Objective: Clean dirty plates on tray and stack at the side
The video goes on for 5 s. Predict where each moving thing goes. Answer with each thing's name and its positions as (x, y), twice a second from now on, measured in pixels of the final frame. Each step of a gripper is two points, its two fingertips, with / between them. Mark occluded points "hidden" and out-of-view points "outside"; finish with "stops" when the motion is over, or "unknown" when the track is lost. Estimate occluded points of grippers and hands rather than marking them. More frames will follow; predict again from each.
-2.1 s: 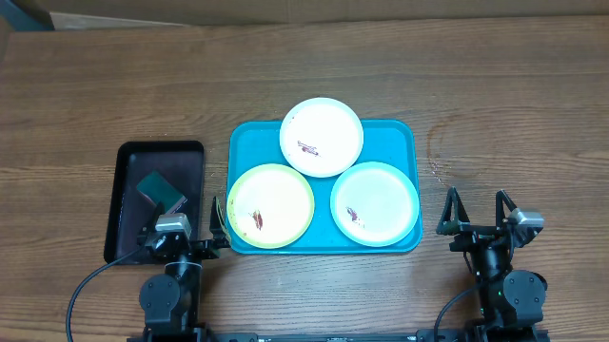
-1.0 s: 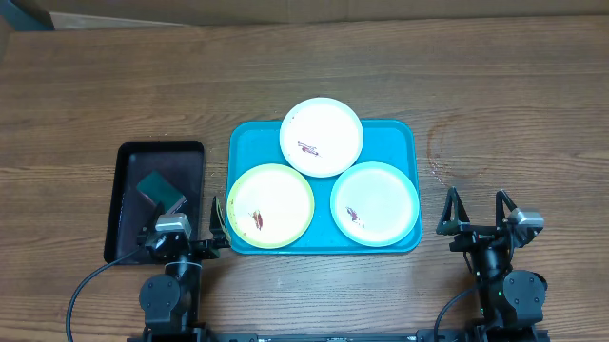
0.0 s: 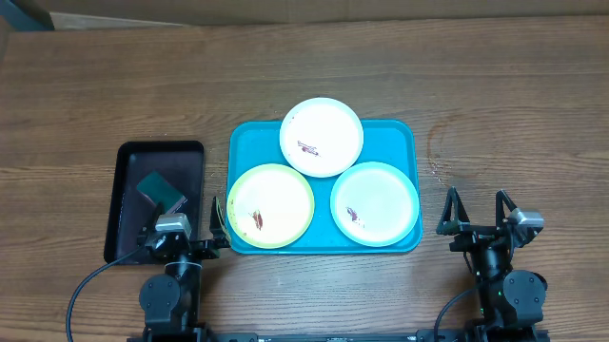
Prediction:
robot's left gripper: (164, 203)/(214, 199) (164, 203)/(214, 199) (164, 203)/(214, 199) (164, 203)/(214, 199) (191, 193)/(236, 199) (205, 187)/(246, 209) (196, 193)/(240, 180) (138, 201)/(170, 164) (154, 202)/(178, 175) (162, 199)/(169, 191) (142, 200)/(172, 170)

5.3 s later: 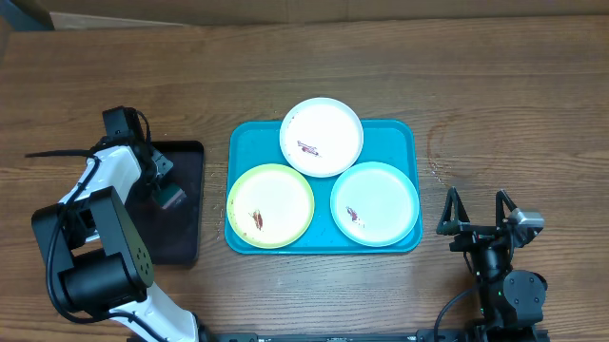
robot's left gripper: (149, 187)/(160, 176) (141, 203)/(171, 172) (163, 197)/(171, 189) (170, 205)/(176, 199) (157, 202)/(186, 171) (160, 184)/(161, 182) (151, 208)/(179, 180) (161, 205)/(188, 174) (175, 200)/(176, 198) (153, 196)/(178, 168) (161, 194)/(171, 184)

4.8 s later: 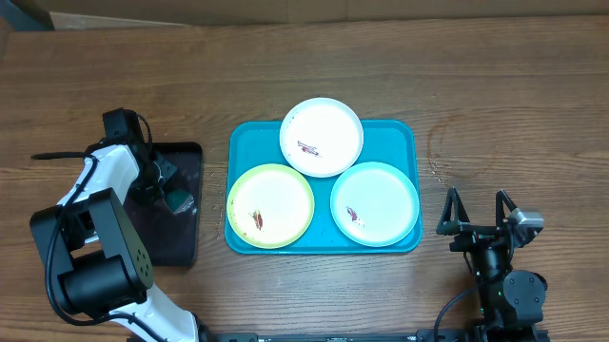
green sponge: (172, 195) (173, 197) (177, 198) (177, 199) (177, 200) (177, 203) (177, 205) (176, 206) (174, 202) (167, 194) (154, 178)
robot's left gripper: (163, 189)/(166, 186) (156, 215)/(186, 184) (172, 210)/(194, 185) (189, 207)/(192, 203) (162, 210)/(190, 178) (171, 201)/(173, 199) (163, 222)/(193, 190) (172, 219)/(190, 199) (172, 212)/(184, 199) (176, 206)/(176, 205) (158, 175)/(158, 174)

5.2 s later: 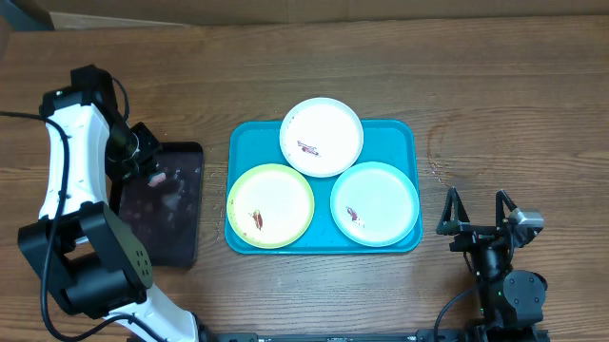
green sponge: (148, 170) (142, 167) (144, 172) (152, 183) (152, 183) (136, 162) (142, 172) (139, 167) (178, 165) (246, 185) (274, 203)
robot's left gripper: (153, 172)/(154, 171) (155, 183)/(156, 182) (153, 167)/(153, 166) (144, 163)/(145, 162) (158, 187)/(159, 186) (154, 185)/(154, 184) (142, 169)/(143, 168) (143, 180)/(144, 179) (180, 148)/(181, 147) (274, 191)/(275, 190) (275, 203)/(276, 203)

